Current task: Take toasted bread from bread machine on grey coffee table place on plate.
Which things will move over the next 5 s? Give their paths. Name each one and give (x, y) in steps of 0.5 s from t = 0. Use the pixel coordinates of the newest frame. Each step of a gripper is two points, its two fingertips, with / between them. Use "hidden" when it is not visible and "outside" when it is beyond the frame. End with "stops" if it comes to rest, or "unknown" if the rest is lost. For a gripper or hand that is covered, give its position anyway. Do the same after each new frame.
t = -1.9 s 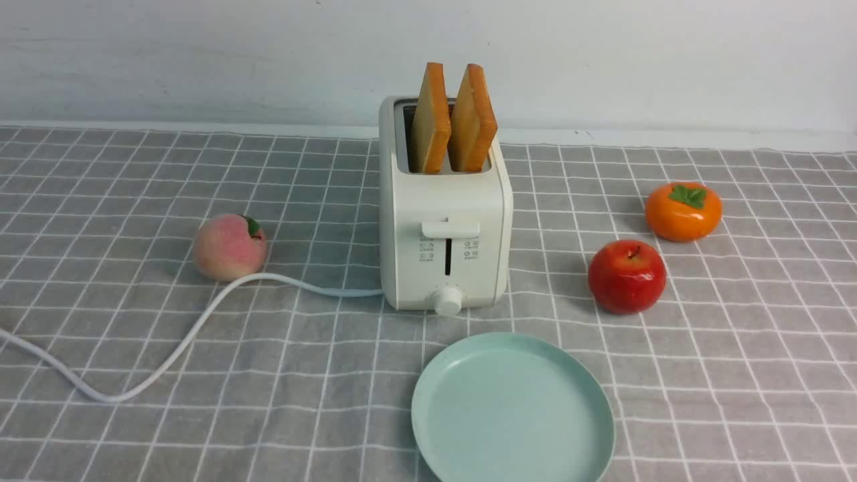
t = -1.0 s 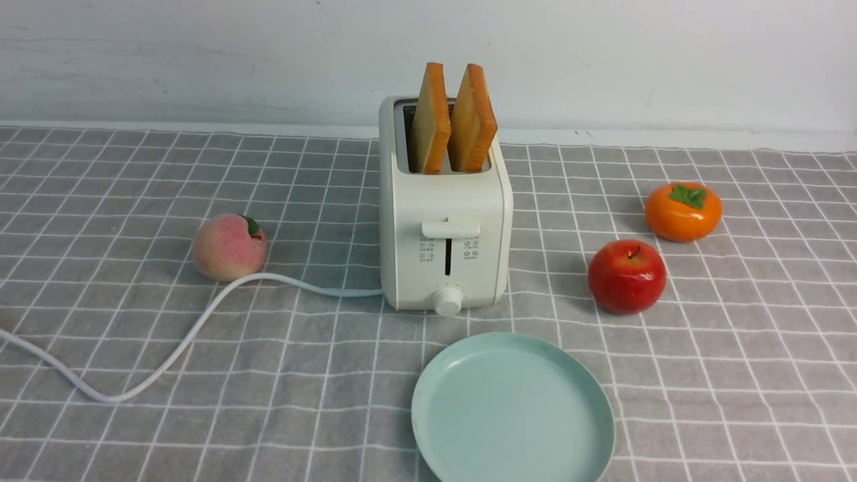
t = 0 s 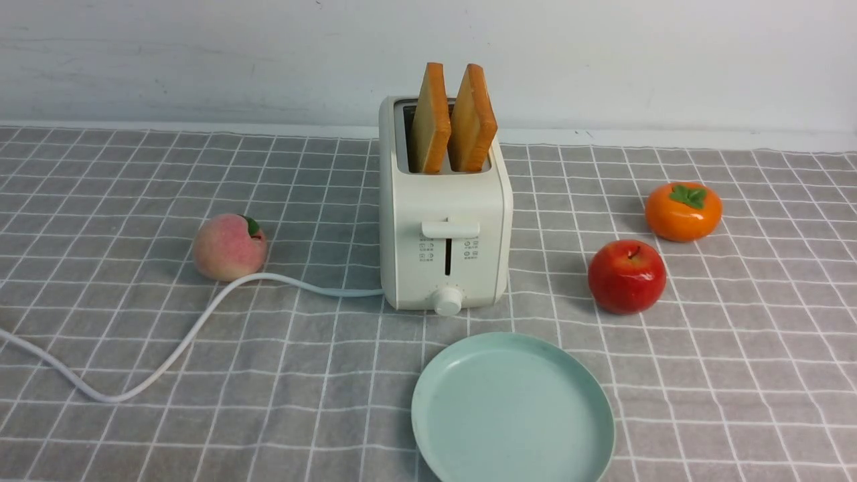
toasted bread slice: (471, 127) (471, 127) (471, 127) (471, 127) (471, 127) (471, 127) (471, 127) (471, 127) (471, 127) (470, 126) (480, 89)
robot's left gripper: outside outside outside outside outside (60, 156)/(99, 152) (182, 190)/(213, 178) (296, 306)/(329, 317) (293, 323)/(326, 334) stops
robot's right gripper: outside outside outside outside outside outside (764, 249)/(791, 261) (612, 195)/(637, 197) (491, 110)/(535, 112) (469, 94)/(510, 107) (473, 104)/(477, 105)

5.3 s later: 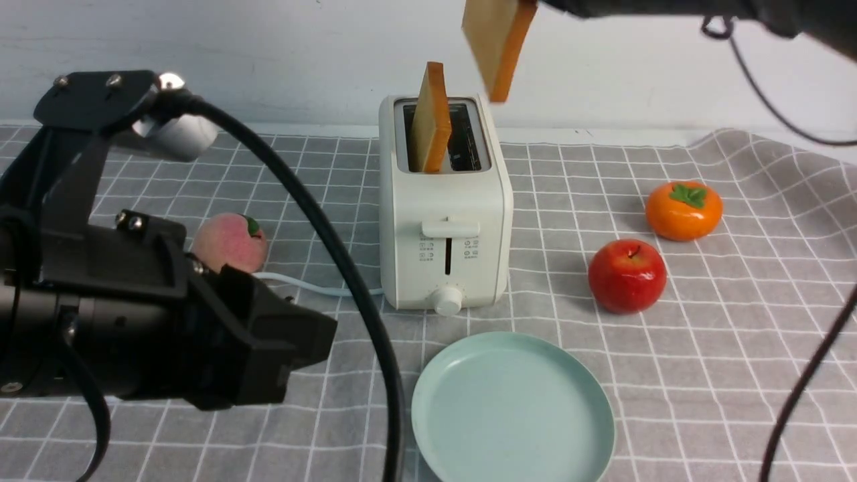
toasted bread slice: (498, 35) (597, 141) (513, 344) (486, 385) (491, 391) (497, 397) stops
toasted bread slice: (431, 127) (431, 127) (431, 127) (431, 127) (431, 127) (431, 127) (431, 127) (431, 127) (413, 109) (339, 106) (425, 230)
robot's left gripper: (293, 326)/(326, 338) (295, 330)/(328, 342) (305, 331)/(338, 341) (309, 332)/(342, 342) (331, 185)/(383, 189) (311, 86)/(385, 84) (367, 94)/(432, 94) (404, 100)/(463, 97) (415, 123)/(442, 124) outside (458, 273)/(469, 274)
robot's right gripper: outside (673, 93)/(676, 94) (506, 263)/(509, 265) (508, 302)/(533, 324) (671, 149)/(707, 151) (777, 251)/(819, 223) (762, 338)/(807, 305) (757, 356)/(803, 314) (760, 358)/(805, 315) (759, 357)/(805, 317) (738, 373)/(780, 324)

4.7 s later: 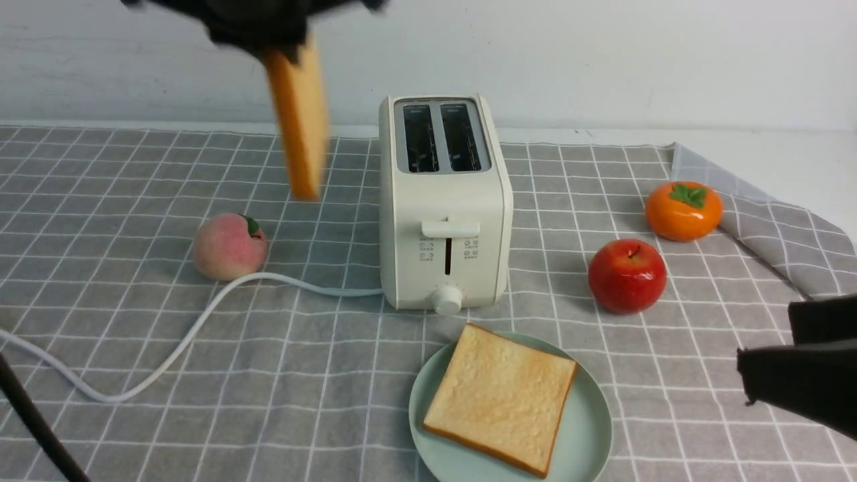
toasted bread slice: (297, 112) (510, 309) (537, 368) (519, 390) stops
robot's left gripper: (280, 51)/(293, 51) (501, 300)/(511, 300) (510, 332)/(527, 332) (408, 271)/(481, 277) (335, 86)/(344, 86) (216, 154)/(216, 154) (35, 386)/(35, 386) outside outside outside (41, 360)/(41, 360)
robot's right gripper: (748, 370)/(791, 325) (738, 371)/(779, 323) (740, 373)/(782, 324) (766, 323)/(783, 310) outside outside outside outside stops

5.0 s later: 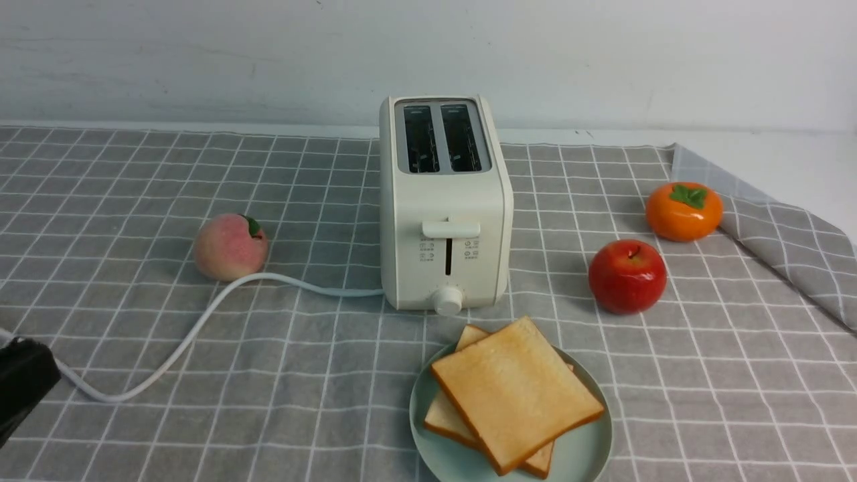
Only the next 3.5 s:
robot's left gripper: (41, 360)/(41, 360) outside outside outside outside stops

